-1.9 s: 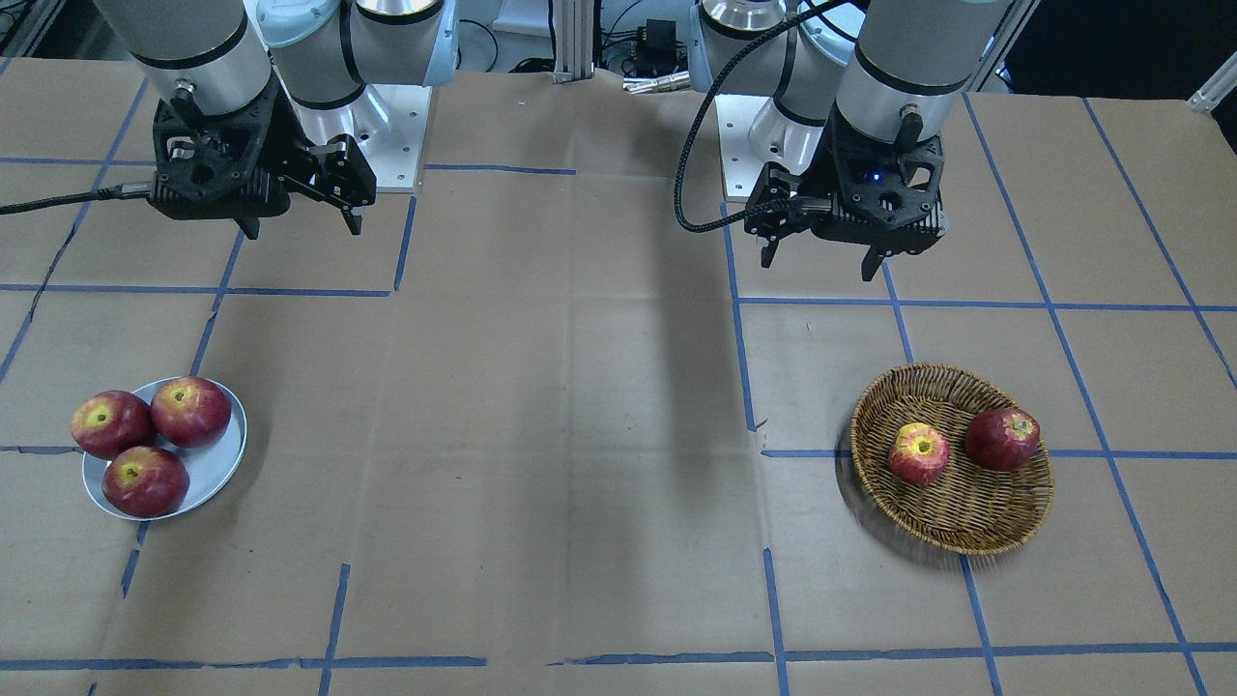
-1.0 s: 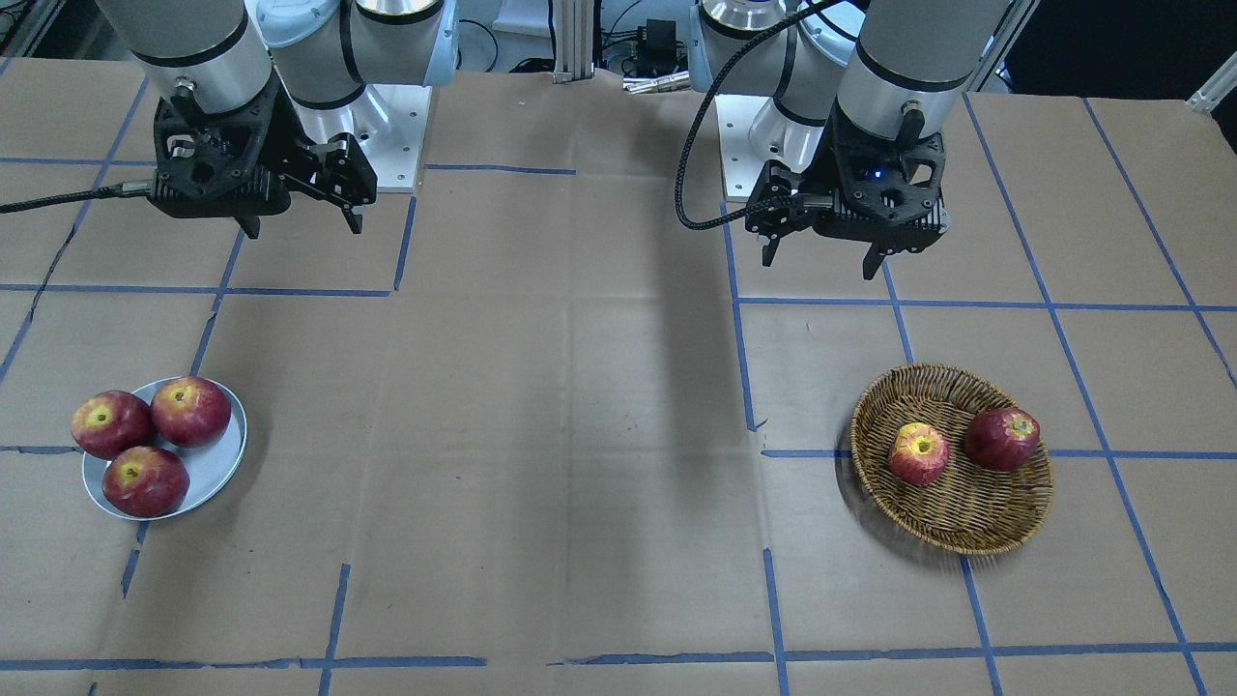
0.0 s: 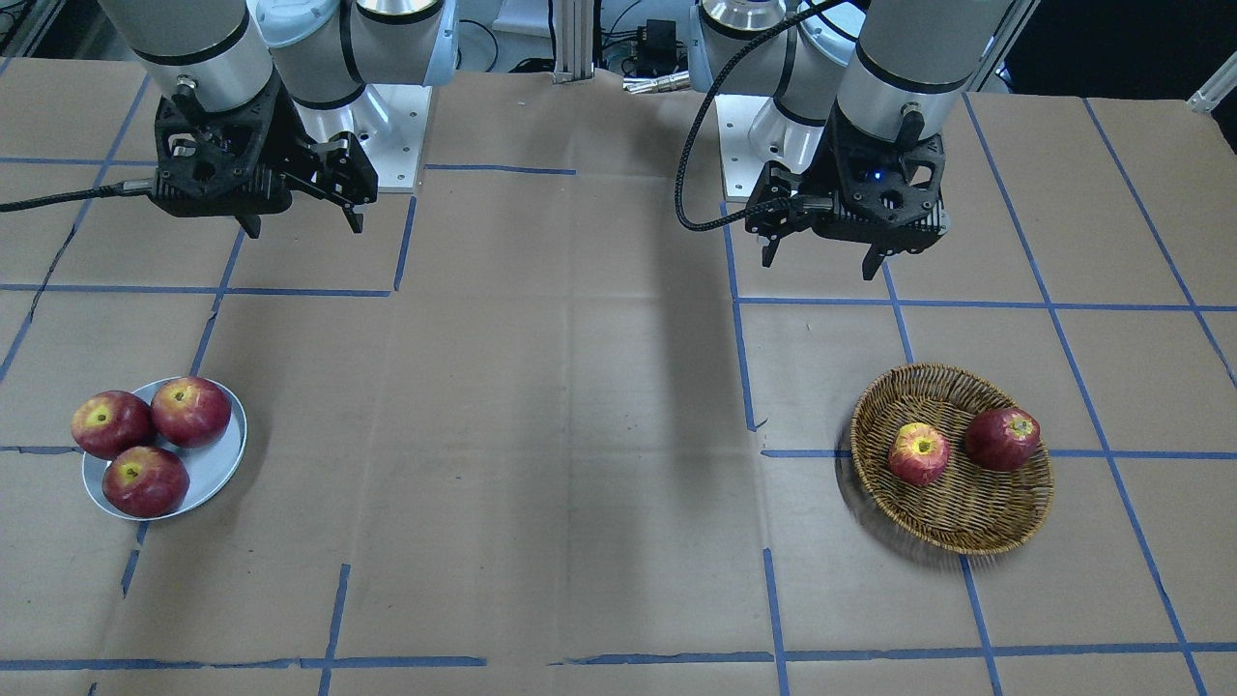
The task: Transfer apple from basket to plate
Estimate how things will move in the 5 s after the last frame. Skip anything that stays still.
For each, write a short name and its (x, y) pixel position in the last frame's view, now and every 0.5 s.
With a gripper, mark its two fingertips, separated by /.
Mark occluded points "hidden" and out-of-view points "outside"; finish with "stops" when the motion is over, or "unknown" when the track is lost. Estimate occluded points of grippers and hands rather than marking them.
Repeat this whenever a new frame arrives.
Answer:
robot's left gripper: (861, 273)/(769, 261) (861, 272)/(770, 260) (861, 272)/(770, 260) (862, 275)/(771, 264) (870, 284)/(779, 275) (918, 337)/(832, 321) (980, 354)/(901, 344) (972, 404)/(898, 389) (972, 462)/(901, 430) (957, 473)/(890, 436) (937, 463)/(874, 428)

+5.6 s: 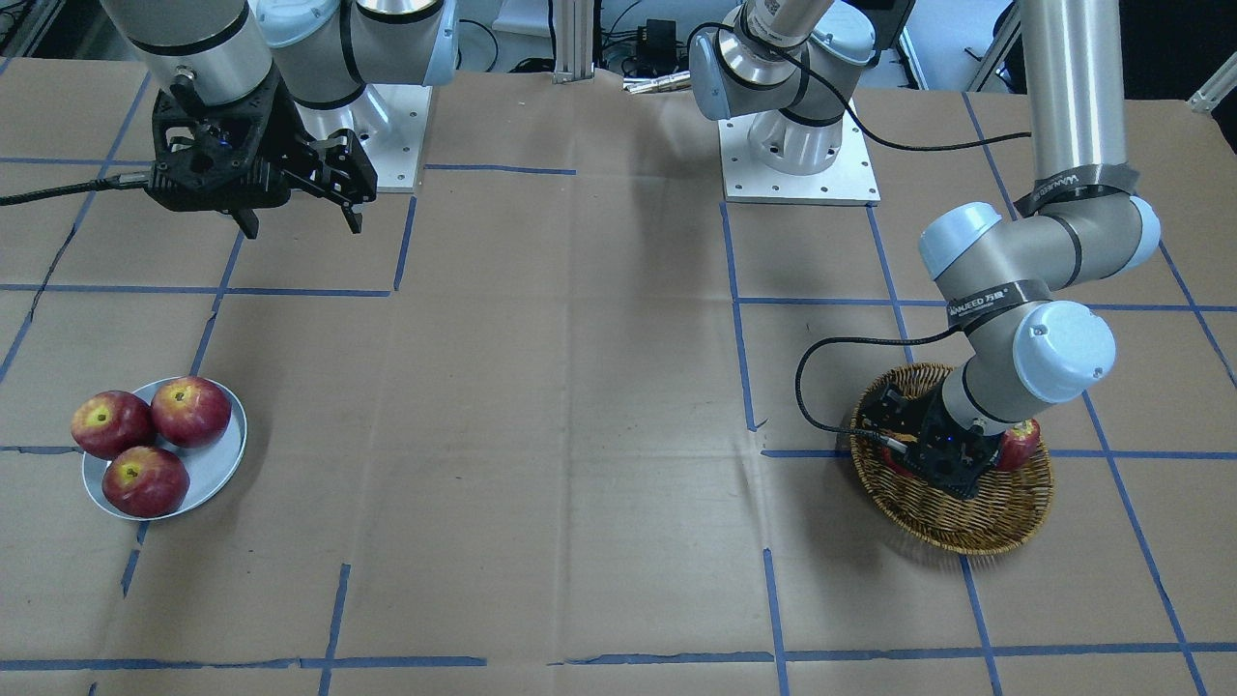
small red-yellow apple: (912, 452) (912, 451) (912, 449) (827, 448) (710, 455) (594, 462) (565, 465) stops
robot's left gripper: (931, 465)/(869, 429) (933, 459)/(891, 436) (941, 455)/(900, 436) (828, 446)/(782, 431) (655, 469)/(611, 462) (598, 477)/(557, 468) (590, 472)/(551, 464) (590, 470)/(551, 461) (603, 470)/(539, 456) (659, 439)/(579, 426) (811, 357)/(718, 341)

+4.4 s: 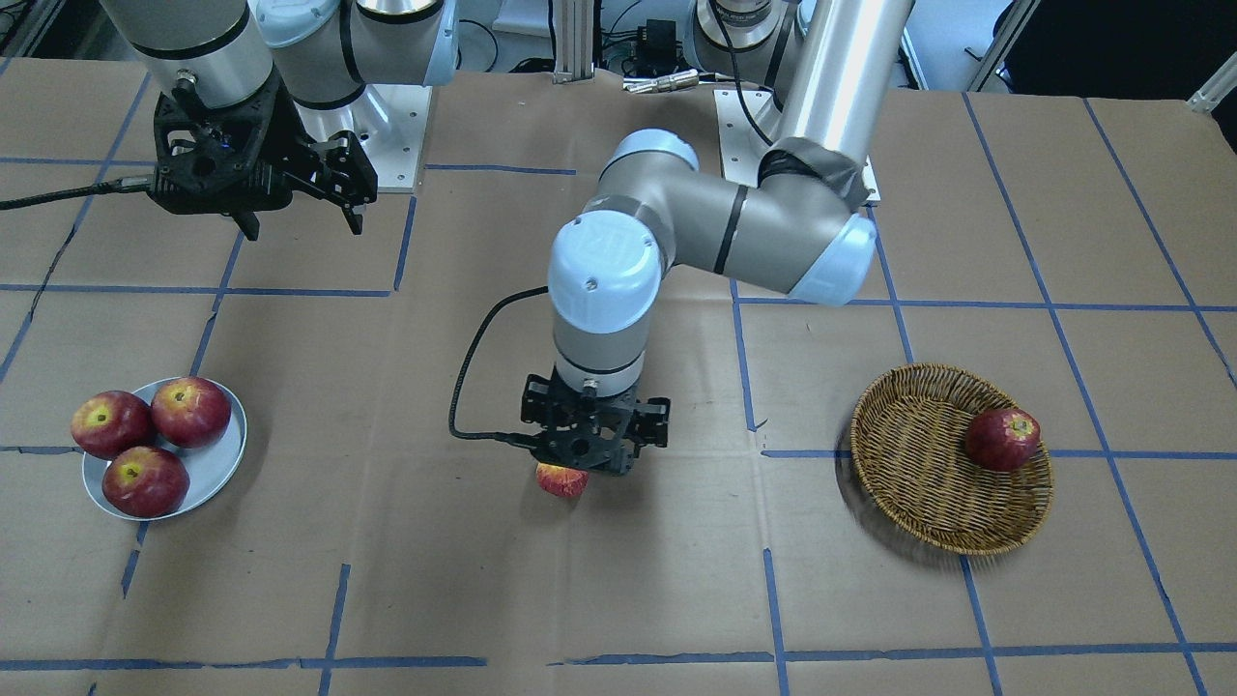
small red-yellow apple: (564, 466) (564, 466) (564, 466) (564, 466) (564, 466) (564, 466) (564, 466) (564, 466) (564, 466) (527, 459) (355, 428)
robot's left gripper: (633, 451)/(557, 437) (782, 376)/(691, 361) (859, 300)/(760, 285) (844, 301)/(751, 286) (869, 305)/(776, 292) (868, 305)/(778, 293) (869, 304)/(778, 292) (871, 305)/(780, 287) stops
robot's right gripper: (355, 226)/(262, 232) (355, 226)/(261, 232) (349, 240)/(251, 245) (423, 282)/(323, 286) (544, 346)/(453, 345) (609, 408)/(529, 407) (598, 460)/(526, 461) (596, 465)/(526, 468) (595, 464)/(534, 466) (582, 469)/(536, 470) (488, 422)/(434, 423)

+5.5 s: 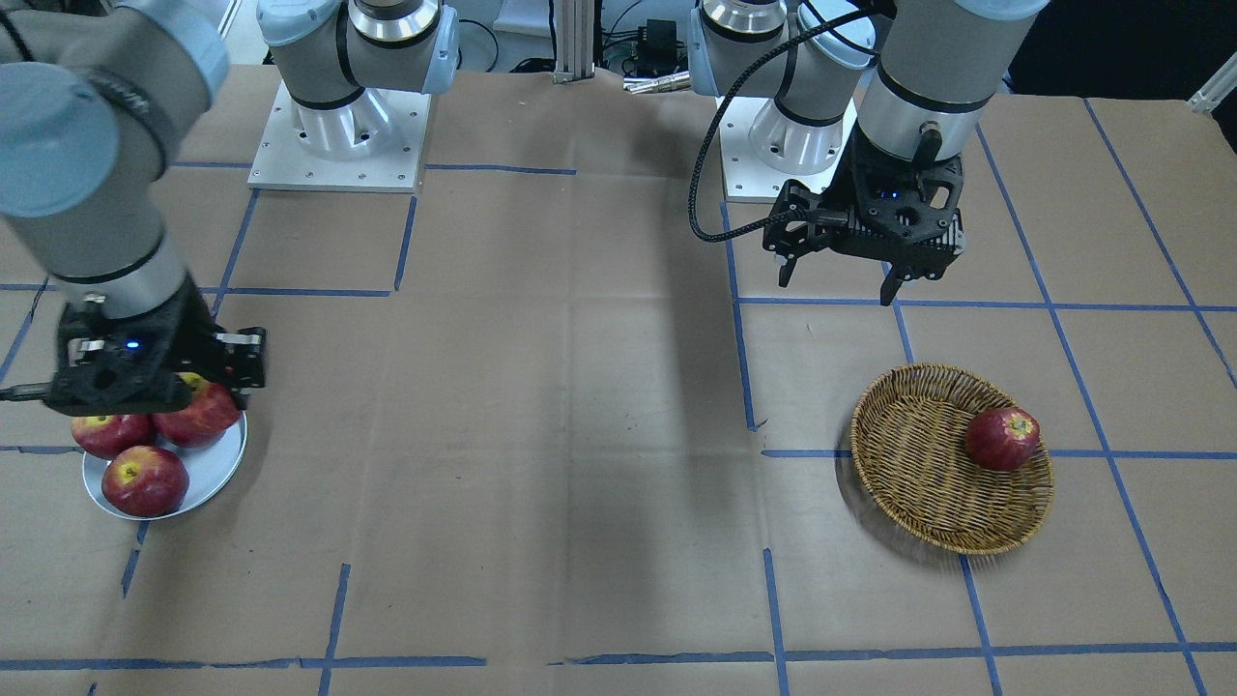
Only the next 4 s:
small red-yellow apple: (186, 398) (155, 400) (125, 403) (105, 406) (114, 414) stops
robot's right gripper: (251, 401)/(193, 404) (137, 385)/(85, 391) (141, 402)/(92, 408) (154, 408)/(106, 414) (159, 415)/(106, 423) (144, 412)/(59, 423) (117, 384)/(17, 402) (246, 317)/(143, 332) (342, 261)/(242, 273)

